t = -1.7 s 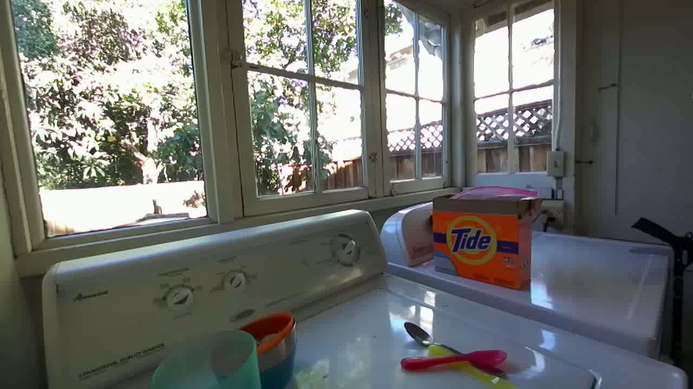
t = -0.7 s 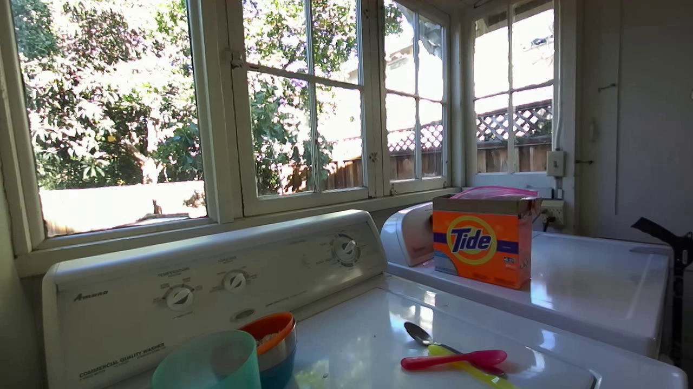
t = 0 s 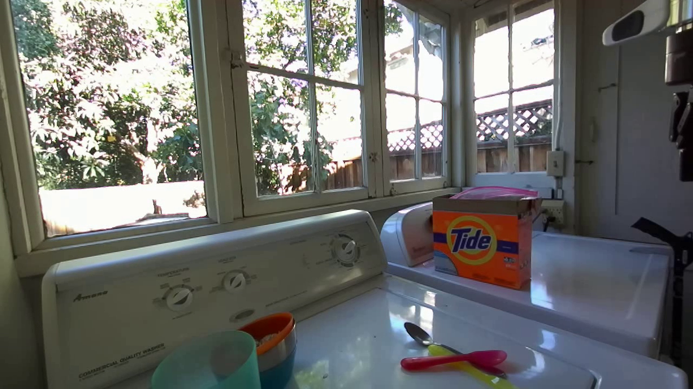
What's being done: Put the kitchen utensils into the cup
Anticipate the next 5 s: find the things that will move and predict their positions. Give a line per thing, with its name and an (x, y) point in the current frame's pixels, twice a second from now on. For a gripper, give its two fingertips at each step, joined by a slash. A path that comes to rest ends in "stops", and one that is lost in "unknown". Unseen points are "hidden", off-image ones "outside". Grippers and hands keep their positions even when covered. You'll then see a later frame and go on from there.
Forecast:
gripper: (692, 182)/outside (654, 216)/outside (589, 272)/(614, 307) (583, 274)/(607, 309) (522, 296)/(537, 333) (459, 314)/(465, 351) (457, 334)/(457, 373) (461, 337)/(458, 377) (471, 338)/(459, 371) (468, 350)/(456, 383) (459, 356)/(452, 370)

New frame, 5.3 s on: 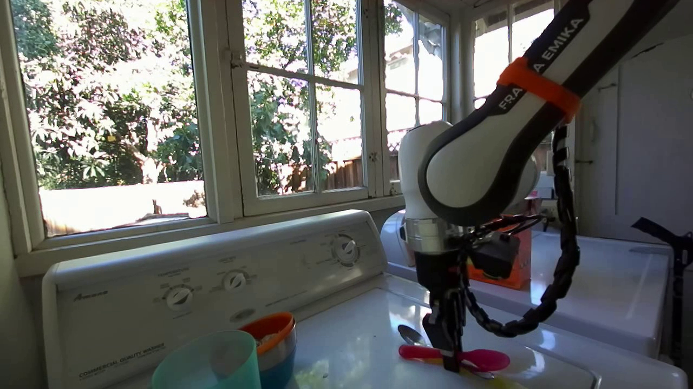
pink plastic spoon: (456, 357) (457, 354) (456, 331) (479, 323) (480, 324) (473, 326) (454, 330) (426, 298) (400, 263) (387, 256) (352, 253)
metal spoon: (440, 350) (441, 350) (441, 327) (461, 325) (462, 327) (456, 329) (437, 333) (409, 302) (383, 268) (370, 262) (331, 259)
yellow plastic knife: (475, 374) (479, 373) (494, 348) (518, 333) (519, 333) (514, 333) (498, 335) (465, 300) (435, 265) (420, 257) (386, 254)
gripper: (456, 360)/(452, 368) (457, 358)/(454, 366) (456, 334)/(455, 342) (481, 328)/(483, 335) (481, 330)/(484, 337) (481, 330)/(484, 337) (458, 334)/(462, 341) (428, 301)/(433, 308) (401, 267)/(407, 273) (393, 260)/(399, 265) (356, 257)/(364, 261)

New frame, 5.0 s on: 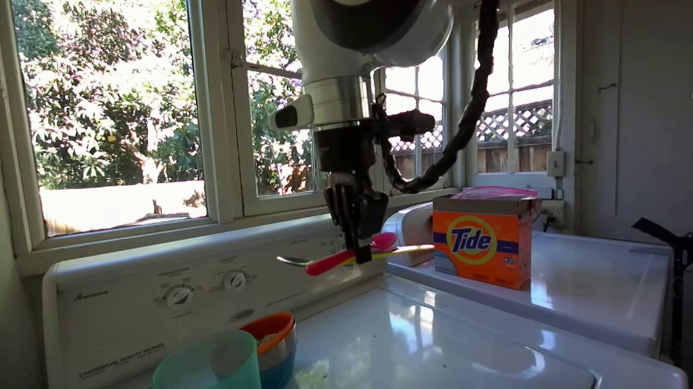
pink plastic spoon: (352, 253) (317, 263) (307, 267) (313, 267) (309, 274) (291, 285) (284, 291) (277, 292) (272, 297) (262, 298) (252, 297)
metal spoon: (331, 259) (292, 269) (281, 276) (283, 277) (279, 287) (259, 302) (253, 308) (246, 314) (246, 320) (235, 324) (225, 330)
yellow plastic knife: (386, 254) (352, 257) (342, 260) (346, 258) (342, 259) (325, 263) (319, 264) (312, 259) (307, 258) (296, 259) (287, 259)
gripper: (356, 257)/(364, 261) (320, 265)/(330, 269) (311, 269)/(322, 273) (316, 269)/(329, 271) (319, 272)/(333, 272) (297, 280)/(311, 280) (291, 283)/(304, 284) (285, 281)/(298, 281) (279, 286)/(292, 286) (269, 288)/(282, 288) (259, 285)/(272, 285)

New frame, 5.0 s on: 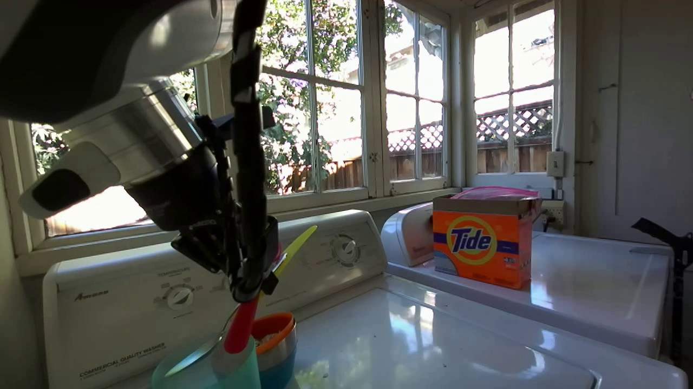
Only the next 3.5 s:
pink plastic spoon: (252, 297) (254, 301) (255, 304) (260, 300) (248, 321) (228, 363) (147, 384) (175, 378)
metal spoon: (225, 330) (232, 334) (238, 338) (244, 334) (242, 333) (240, 335) (223, 366) (215, 369)
yellow plastic knife: (287, 259) (286, 264) (286, 269) (288, 262) (286, 277) (286, 311) (312, 369) (316, 377)
translucent teal cup: (207, 366) (205, 368) (203, 369) (211, 370) (206, 370) (200, 371) (189, 374) (186, 375)
gripper: (259, 285)/(272, 285) (249, 291)/(262, 291) (270, 284)/(284, 282) (279, 275)/(292, 272) (267, 269)/(281, 266) (262, 272)/(278, 268) (241, 274)/(290, 259) (244, 259)/(300, 246)

